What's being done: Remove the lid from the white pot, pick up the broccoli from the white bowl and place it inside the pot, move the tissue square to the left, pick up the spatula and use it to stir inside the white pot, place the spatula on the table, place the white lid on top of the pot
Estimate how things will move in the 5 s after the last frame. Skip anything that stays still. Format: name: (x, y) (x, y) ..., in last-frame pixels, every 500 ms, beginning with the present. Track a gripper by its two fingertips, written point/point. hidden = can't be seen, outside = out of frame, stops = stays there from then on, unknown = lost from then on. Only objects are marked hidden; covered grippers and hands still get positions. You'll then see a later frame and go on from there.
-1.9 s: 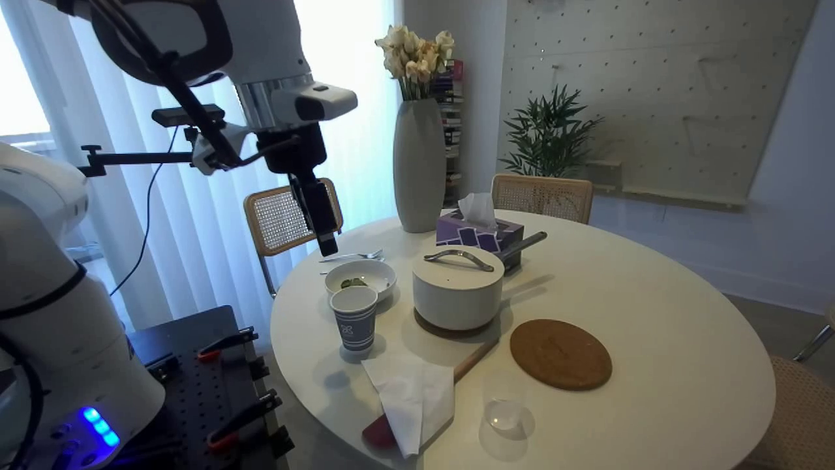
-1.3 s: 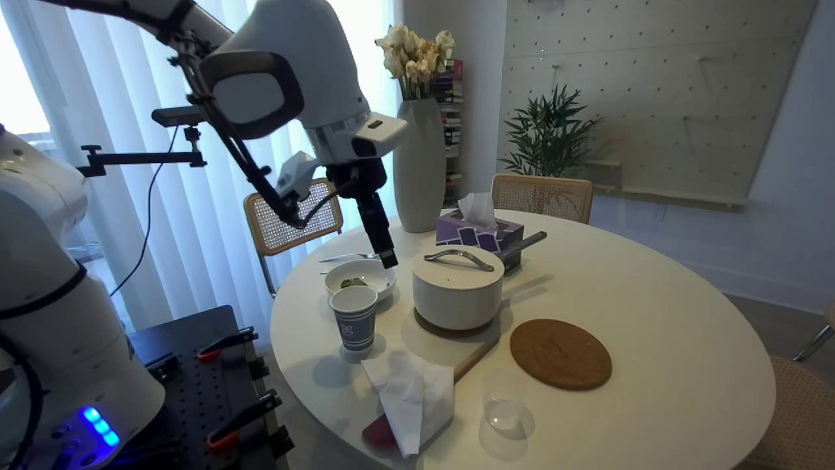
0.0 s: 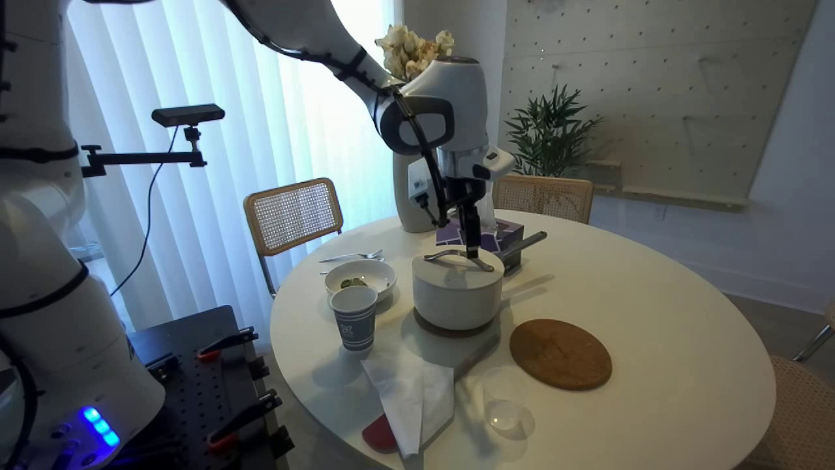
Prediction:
white pot lid with metal handle: (458, 266) (458, 266) (458, 266) (458, 266) (461, 265) (476, 266) (516, 278) (555, 304) (574, 330) (570, 337) (561, 340)
gripper: (473, 256)/(466, 232) (466, 262)/(461, 239) (465, 268)/(463, 249) (463, 264)/(463, 259) (463, 263)/(462, 259) (480, 260)/(479, 256) (520, 271)/(519, 266) (564, 300)/(563, 294) (580, 328)/(577, 320) (577, 333)/(574, 325) (564, 333)/(562, 325)

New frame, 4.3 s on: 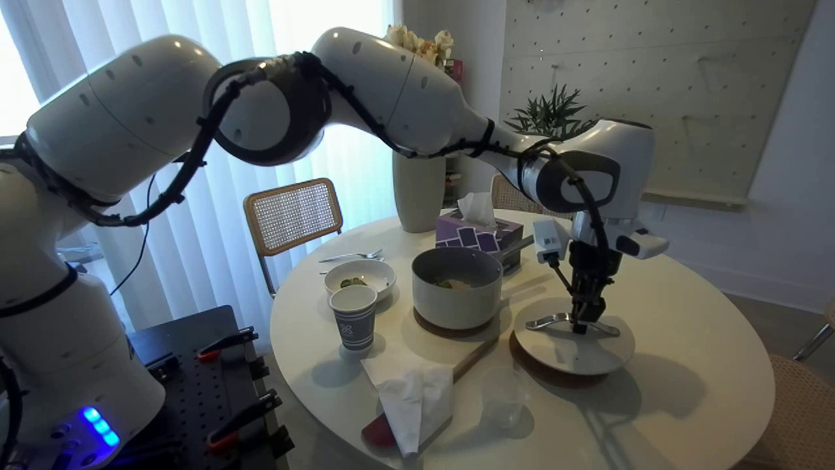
white pot lid with metal handle: (574, 336) (563, 339) (558, 343) (557, 348) (561, 352) stops
gripper: (579, 332)/(577, 324) (568, 333)/(566, 325) (561, 336)/(559, 329) (562, 341)/(560, 333) (567, 343)/(564, 335) (577, 338)/(570, 318) (586, 325)/(573, 298) (604, 283)/(581, 262) (589, 247)/(556, 229) (532, 212)/(500, 197) (446, 192)/(419, 178)

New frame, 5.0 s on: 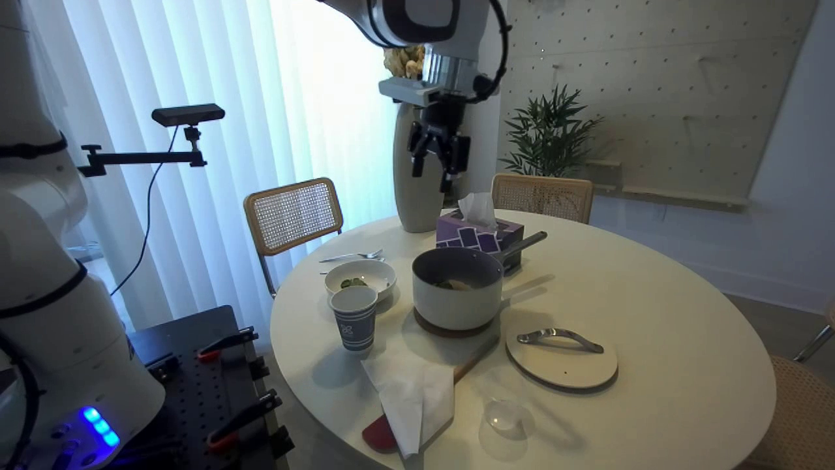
gripper: (446, 192)/(419, 178) (373, 211)/(349, 196) (359, 239)/(336, 225) (366, 255)/(344, 241) (368, 266)/(347, 252) (369, 278)/(350, 263) (370, 284)/(351, 269) (367, 286)/(353, 275) (363, 283)/(359, 280) (364, 282)/(362, 279) (374, 279)/(372, 277)

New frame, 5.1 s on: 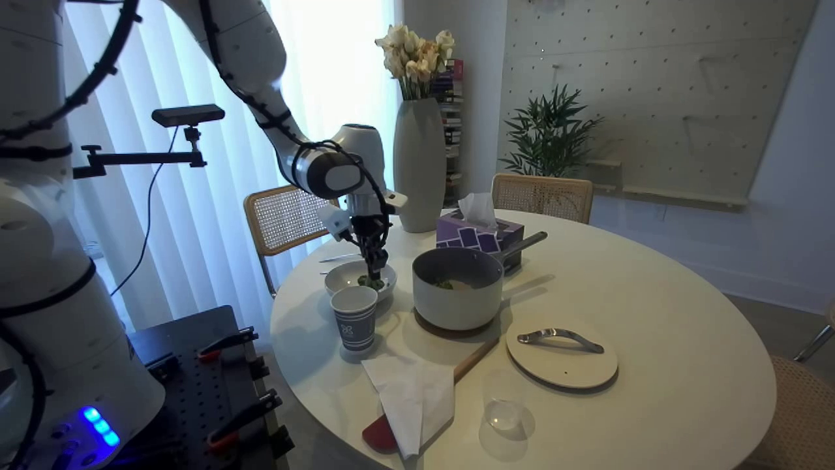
green broccoli floret: (372, 282) (386, 266) (410, 243) (433, 249) (456, 254) (478, 260) hidden hidden hidden hidden hidden
gripper: (376, 278)/(374, 275) (390, 261)/(388, 258) (414, 238)/(412, 235) (455, 229)/(452, 226) (483, 242)/(480, 239) (486, 254)/(482, 250) (477, 254)/(473, 249) (479, 256)/(466, 239) (485, 255)/(467, 234) (460, 261)/(444, 239) (423, 289)/(413, 262)

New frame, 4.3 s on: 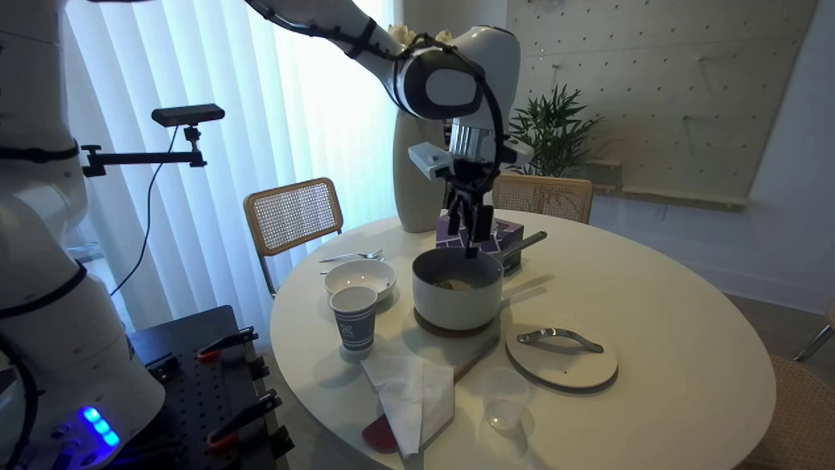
white tissue: (411, 397) (411, 397) (411, 397) (411, 397) (411, 397) (411, 397) (411, 397) (411, 397) (410, 396) (414, 390) (421, 366)
gripper: (472, 257)/(455, 236) (433, 278)/(421, 253) (415, 311)/(406, 282) (405, 345)/(401, 312) (403, 374)/(405, 339) (394, 394)/(400, 358) (390, 400)/(398, 363) (388, 402)/(395, 369) (394, 395)/(397, 383) (402, 385)/(402, 384) (420, 344)/(420, 344)

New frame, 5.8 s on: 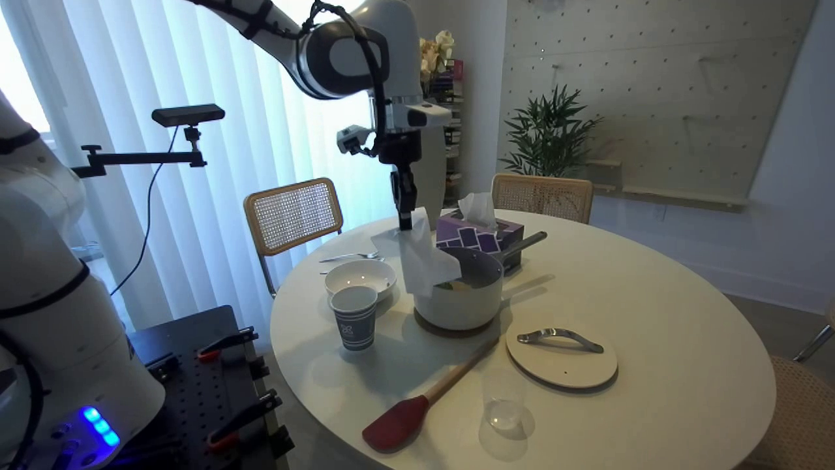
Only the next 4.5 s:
white tissue: (417, 253) (392, 208) (374, 195) (374, 206) (374, 218) (375, 229) (378, 234) stops
gripper: (408, 232)/(408, 231) (385, 189)/(385, 189) (372, 176)/(372, 176) (372, 182)/(372, 182) (373, 196)/(373, 196) (373, 204)/(372, 204) (383, 204)/(372, 198) (401, 190)/(383, 181) (393, 182)/(377, 175) (387, 179)/(373, 173)

